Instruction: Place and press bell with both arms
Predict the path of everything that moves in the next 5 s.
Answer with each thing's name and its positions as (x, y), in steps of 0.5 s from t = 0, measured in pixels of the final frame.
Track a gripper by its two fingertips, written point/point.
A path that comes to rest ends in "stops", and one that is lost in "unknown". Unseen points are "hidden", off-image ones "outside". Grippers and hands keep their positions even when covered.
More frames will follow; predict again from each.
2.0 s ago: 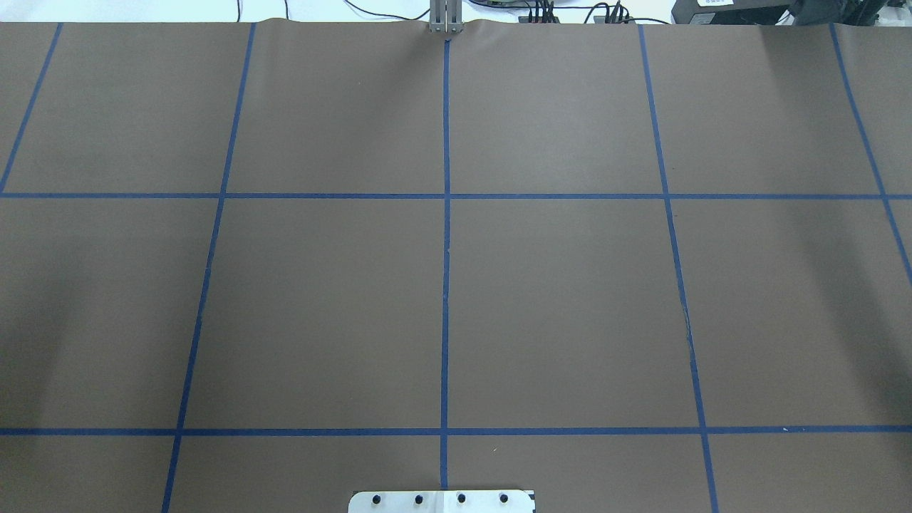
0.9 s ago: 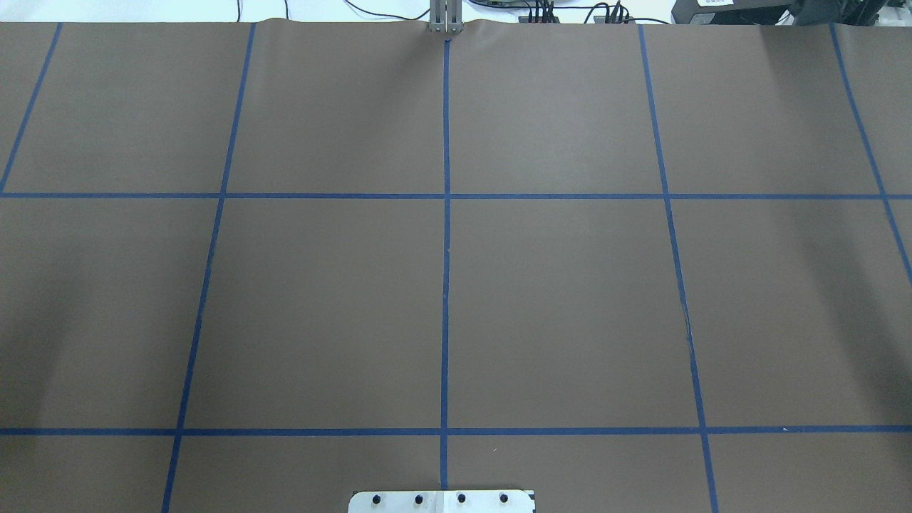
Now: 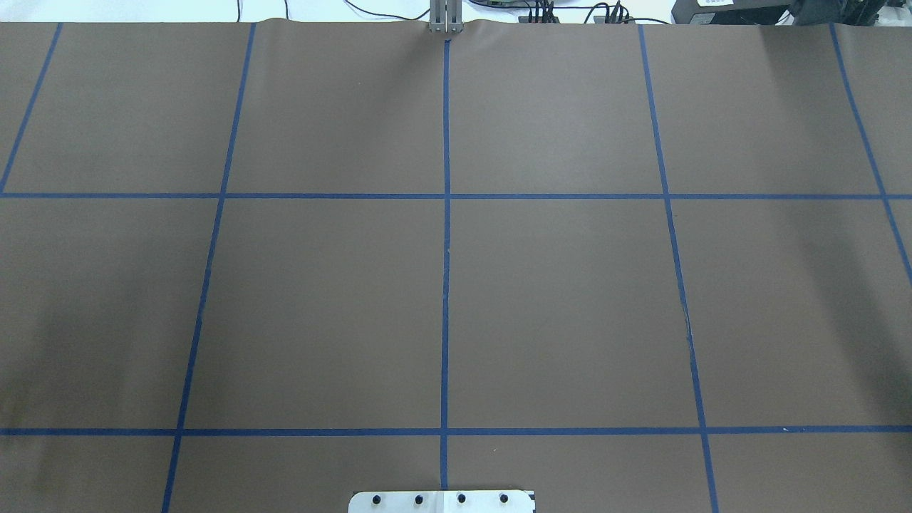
light blue call bell: hidden hidden (111, 302) (249, 255) (372, 233) (427, 230) (439, 237) stops
robot's left gripper: outside outside/(9, 399) (95, 302)/(130, 310) (233, 261)/(272, 265) (363, 237)/(400, 239) (413, 238)/(449, 238) (422, 244)/(459, 243) (415, 232)/(465, 231) (380, 163)/(434, 158) (303, 113)/(360, 114) (158, 118)/(214, 133)
robot's right gripper: outside outside outside outside outside outside outside outside outside (831, 127)/(881, 107) (696, 133)/(750, 117)

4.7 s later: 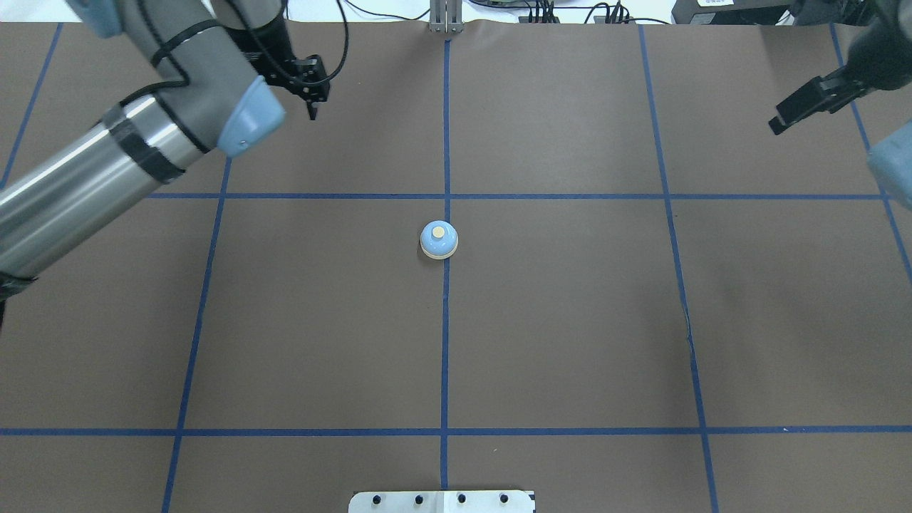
robot's left gripper: (259, 109)/(316, 116) (101, 118)/(155, 137) outside outside outside outside outside stops
robot's right gripper: (780, 128)/(831, 108) (654, 138)/(709, 124) (533, 154)/(591, 146) (448, 170)/(506, 163) (417, 191)/(471, 185) (424, 215)/(447, 212) (439, 223)/(439, 223) (440, 229)/(440, 229) (442, 233)/(442, 233) (438, 231)/(438, 231) (438, 209)/(439, 208)

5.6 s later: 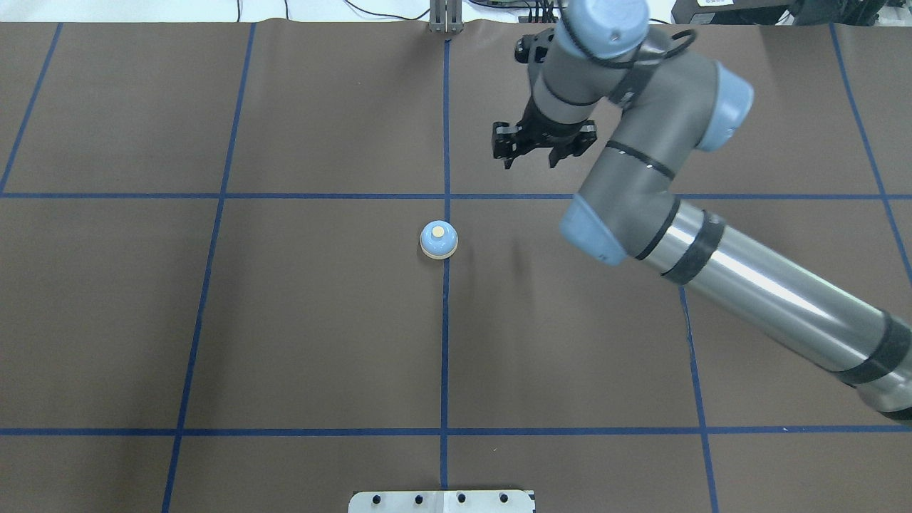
robot's right gripper: (534, 153)/(579, 151) (704, 121)/(756, 109) (884, 128)/outside outside outside outside outside outside stops

